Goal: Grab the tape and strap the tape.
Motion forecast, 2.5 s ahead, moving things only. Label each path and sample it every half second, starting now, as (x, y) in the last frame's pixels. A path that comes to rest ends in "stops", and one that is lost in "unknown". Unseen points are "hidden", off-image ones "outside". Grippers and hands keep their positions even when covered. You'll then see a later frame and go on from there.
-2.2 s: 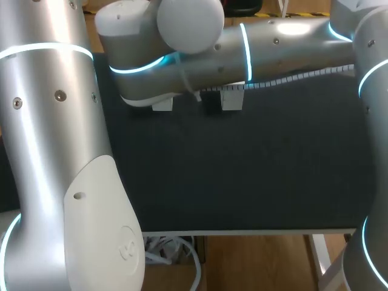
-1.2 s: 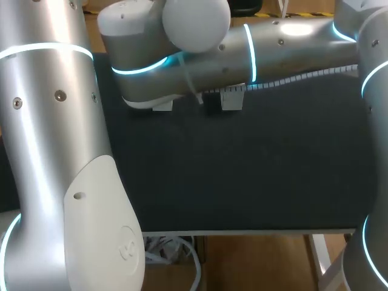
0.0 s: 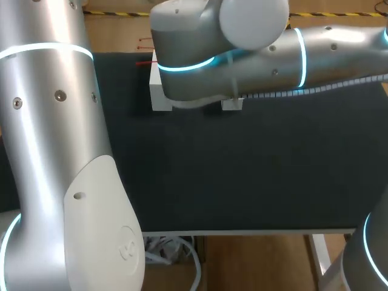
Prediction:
red cable tie: hidden hidden hidden (142, 21) (116, 24) (122, 51)

